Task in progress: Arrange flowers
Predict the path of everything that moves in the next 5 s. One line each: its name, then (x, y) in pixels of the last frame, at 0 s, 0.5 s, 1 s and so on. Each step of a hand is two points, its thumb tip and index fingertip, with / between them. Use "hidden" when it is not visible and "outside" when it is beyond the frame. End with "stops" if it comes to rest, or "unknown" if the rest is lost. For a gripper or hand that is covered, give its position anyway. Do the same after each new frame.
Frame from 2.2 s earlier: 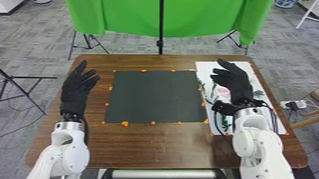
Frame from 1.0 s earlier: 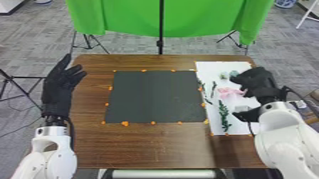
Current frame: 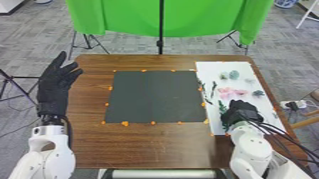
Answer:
leafy green sprig: (224, 116) (221, 112) (206, 109) (174, 106) (143, 104) (125, 104) (126, 108) (128, 111) stops
left hand: (82, 71)/(64, 52) (80, 70)/(61, 51) (81, 66)/(61, 46) (85, 58)/(66, 37) (90, 50)/(70, 27) (92, 45)/(72, 22) (92, 47)/(73, 24) (91, 49)/(73, 26) (79, 56)/(58, 33) (67, 62)/(44, 40) (55, 69)/(30, 48)
right hand: (223, 119)/(230, 106) (221, 118)/(227, 104) (206, 115)/(212, 102) (173, 111)/(177, 99) (140, 106)/(143, 96) (119, 105)/(121, 96) (116, 108)/(119, 99) (114, 112)/(116, 103) (141, 95)/(145, 87) (168, 79)/(174, 70) (195, 62)/(203, 54)

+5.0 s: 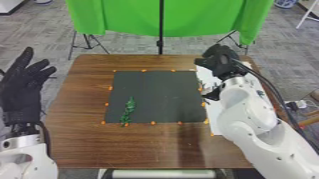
thin branching stem with buds: hidden (261, 120) (262, 120) (266, 116) (211, 103) (163, 99) (151, 105) (150, 107) (150, 107) (149, 108) (147, 106)
left hand: (55, 69)/(30, 48) (53, 71)/(27, 50) (53, 68)/(26, 47) (50, 69)/(22, 47) (48, 69)/(20, 47) (49, 67)/(21, 45) (54, 62)/(27, 39) (59, 60)/(33, 36) (60, 61)/(34, 37) (58, 64)/(32, 41) (57, 67)/(32, 45)
right hand: (195, 62)/(203, 54) (257, 98)/(272, 91) (262, 118)/(274, 107) (261, 114)/(269, 103) (208, 100)/(213, 89) (160, 94)/(162, 82) (146, 98)/(146, 86) (145, 101)/(145, 89) (144, 102)/(143, 90) stops

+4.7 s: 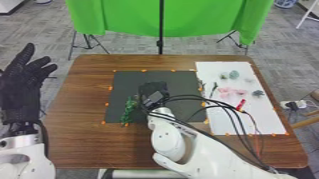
left hand: (56, 67)/(31, 44) (57, 68)/(32, 46) (57, 70)/(31, 48) (55, 71)/(29, 50) (54, 73)/(27, 52) (54, 74)/(27, 53) (56, 74)/(29, 54) (56, 75)/(29, 54) (56, 76)/(30, 56) (56, 76)/(30, 56) (57, 73)/(30, 53)
right hand: (141, 101)/(140, 91) (142, 103)/(141, 91) (147, 99)/(149, 87) (155, 94)/(160, 80) (162, 88)/(171, 73) (181, 88)/(189, 76) (201, 92)/(207, 83) (201, 94)/(206, 84) (200, 95)/(205, 83) (193, 99)/(202, 88) (191, 95)/(198, 85)

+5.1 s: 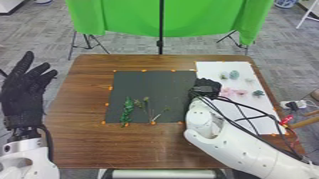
dark green forked twig: hidden hidden hidden (193, 102) (185, 107) (181, 109) stops
left hand: (57, 72)/(30, 52) (56, 73)/(29, 53) (55, 74)/(28, 54) (55, 75)/(29, 55) (55, 75)/(29, 55) (55, 75)/(28, 55) (54, 75)/(27, 56) (51, 75)/(23, 54) (49, 79)/(22, 59) (49, 84)/(22, 66) (49, 82)/(21, 63)
right hand: (191, 94)/(197, 84) (192, 98)/(197, 86) (194, 101)/(198, 88) (188, 109)/(190, 97) (181, 116)/(182, 106) (177, 118)/(179, 106) (174, 118)/(178, 102) (204, 104)/(210, 89) (216, 100)/(220, 87) (221, 100)/(224, 88) (221, 94)/(221, 82)

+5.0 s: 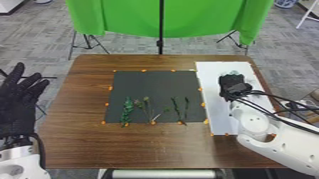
left hand: (49, 82)/(21, 63) (52, 69)/(24, 47) (55, 56)/(26, 32) (58, 48)/(29, 22) (60, 46)/(31, 20) (58, 53)/(29, 27) (53, 64)/(25, 41) (49, 76)/(21, 55) (47, 78)/(19, 57) (46, 77)/(17, 57) (45, 75)/(16, 54)
right hand: (221, 94)/(221, 82) (175, 99)/(172, 86) (129, 104)/(123, 90) (102, 107)/(95, 92) (104, 106)/(97, 90) (133, 101)/(129, 86) (180, 92)/(181, 79) (227, 84)/(234, 72) (232, 83)/(238, 72) (227, 84)/(230, 73) (195, 82)/(196, 70)

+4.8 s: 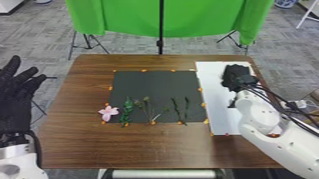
left hand: (46, 77)/(16, 56) (45, 73)/(16, 52) (55, 61)/(28, 37) (60, 60)/(34, 37) (64, 61)/(41, 39) (47, 89)/(27, 71) (49, 93)/(27, 75) stops
right hand: (223, 85)/(225, 74) (154, 78)/(154, 66) (128, 87)/(126, 74) (129, 89)/(127, 74) (127, 86)/(128, 68) (134, 80)/(139, 67) (209, 73)/(214, 63) (251, 92)/(260, 81) (250, 94)/(256, 83) (238, 90)/(241, 79) (192, 81)/(193, 69)

